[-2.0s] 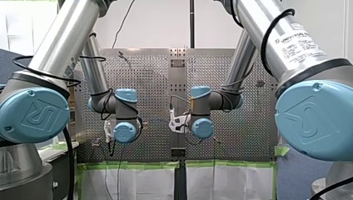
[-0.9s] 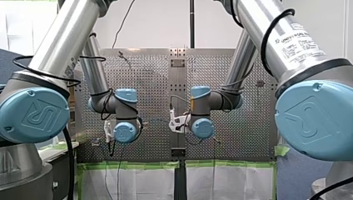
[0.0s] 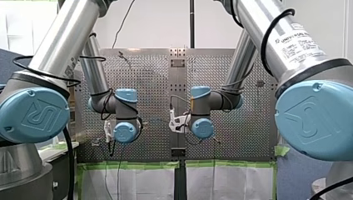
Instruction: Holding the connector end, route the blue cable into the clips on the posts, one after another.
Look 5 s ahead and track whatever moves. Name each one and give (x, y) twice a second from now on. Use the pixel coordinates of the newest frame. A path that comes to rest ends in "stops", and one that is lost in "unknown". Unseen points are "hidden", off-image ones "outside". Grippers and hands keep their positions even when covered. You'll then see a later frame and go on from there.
blue cable: (122, 149) (122, 149) (122, 149) (120, 151) (119, 152) (119, 152) (118, 151) (117, 143) (116, 135) (115, 127) (112, 119)
robot's left gripper: (139, 122) (139, 122) (139, 122) (136, 125) (135, 128) (135, 128) (135, 127) (135, 118) (134, 103) (130, 87) (130, 77)
robot's right gripper: (188, 119) (188, 119) (188, 119) (186, 125) (187, 133) (187, 133) (188, 131) (186, 113) (179, 97) (178, 93) (173, 87)

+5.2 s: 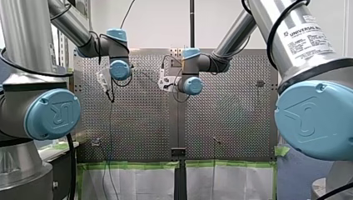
blue cable: (111, 117) (108, 112) (101, 110) (91, 108) (88, 107) (95, 106) (97, 106) (97, 106) (92, 106) stops
robot's left gripper: (127, 70) (122, 66) (118, 61) (108, 54) (109, 50) (111, 51) (113, 53) (113, 54) (112, 54) (111, 55) (112, 57)
robot's right gripper: (171, 84) (165, 74) (163, 68) (161, 63) (158, 62) (157, 59) (154, 61) (152, 60) (153, 62) (153, 61) (154, 59)

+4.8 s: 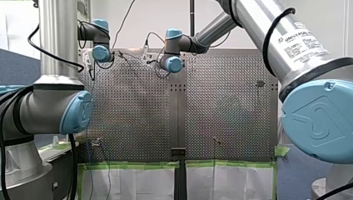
blue cable: (91, 106) (91, 107) (90, 108) (90, 108) (91, 108) (93, 108) (94, 108) (98, 108) (101, 106) (103, 103) (106, 102)
robot's left gripper: (111, 55) (111, 59) (112, 57) (111, 61) (110, 63) (109, 59) (107, 59) (110, 64) (111, 63) (112, 54) (119, 51)
robot's right gripper: (153, 59) (157, 61) (160, 61) stops

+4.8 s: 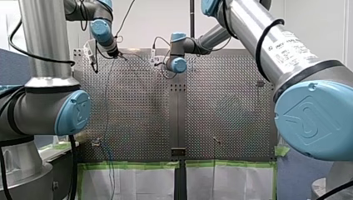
robot's left gripper: (115, 52) (120, 53) (120, 53) (120, 53) (119, 53) (124, 54) (128, 57) (130, 55) stops

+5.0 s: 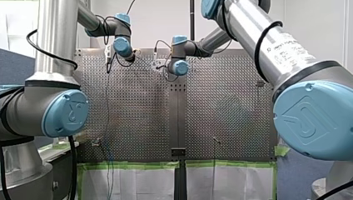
blue cable: (108, 101) (108, 101) (108, 101) (108, 101) (108, 101) (108, 101) (109, 101) (108, 101) (108, 101) (103, 98) (102, 96)
robot's left gripper: (133, 57) (133, 56) (132, 56) (132, 56) (133, 56) (134, 59) (134, 59) (134, 59) (137, 59) (141, 74) (144, 82)
robot's right gripper: (163, 66) (163, 66) (163, 66) (163, 66) (165, 68) (165, 69) (165, 69) (165, 69) (167, 74) (170, 80) (173, 89)

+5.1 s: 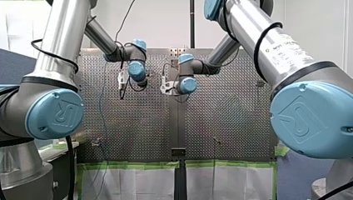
blue cable: (102, 96) (101, 94) (100, 92) (99, 89) (103, 87) (106, 85) (104, 84) (103, 83) (106, 82) (109, 81) (113, 80)
robot's left gripper: (145, 82) (149, 88) (157, 100) (166, 109) (168, 116) (171, 120) (174, 130) (178, 142) (187, 147) (194, 138) (200, 140)
robot's right gripper: (174, 91) (177, 98) (180, 106) (189, 113) (195, 120) (204, 129) (213, 139) (223, 141) (227, 147) (232, 147) (231, 146)

